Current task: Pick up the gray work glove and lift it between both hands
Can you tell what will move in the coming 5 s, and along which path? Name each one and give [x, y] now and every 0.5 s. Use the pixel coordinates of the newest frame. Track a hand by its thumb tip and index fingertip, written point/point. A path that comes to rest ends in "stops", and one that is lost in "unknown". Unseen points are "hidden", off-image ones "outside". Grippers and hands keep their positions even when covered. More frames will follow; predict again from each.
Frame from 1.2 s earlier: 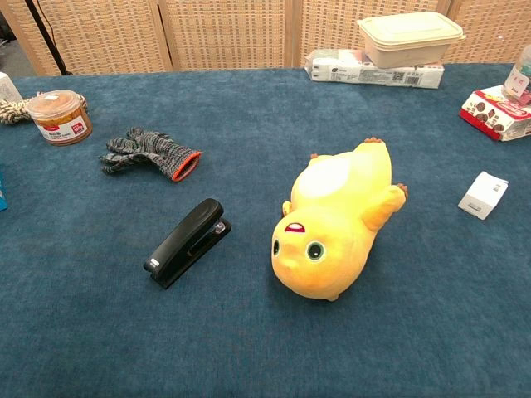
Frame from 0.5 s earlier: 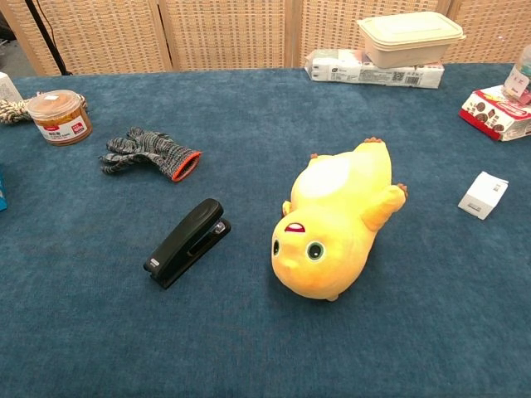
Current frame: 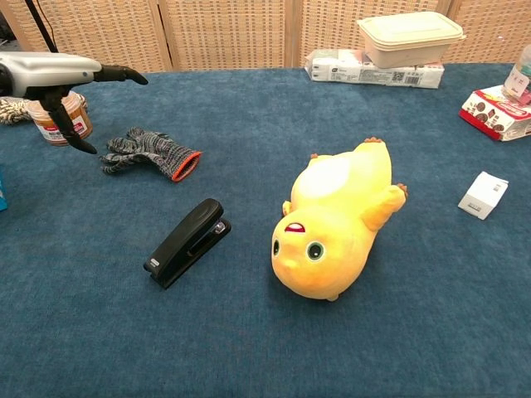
gray work glove with orange cuff: [151, 153] [151, 153] [150, 153] [150, 149] [180, 114] [242, 62] [299, 50] [326, 63] [340, 70] [346, 74] [353, 77]
left robot hand: [95, 152]/[148, 83] [131, 168]/[184, 110] [136, 164]/[183, 121] [139, 149]/[162, 135] [169, 114]/[193, 98] [230, 61]/[257, 44] [290, 49]/[317, 29] [318, 63]/[343, 42] [333, 69]/[356, 47] [339, 73]/[363, 51] [346, 77]/[370, 53]
right robot hand: outside outside outside outside outside outside [520, 161]/[465, 51] [495, 179]/[435, 61] [478, 194]/[418, 77] [465, 198]/[405, 83] [449, 197]/[392, 82]

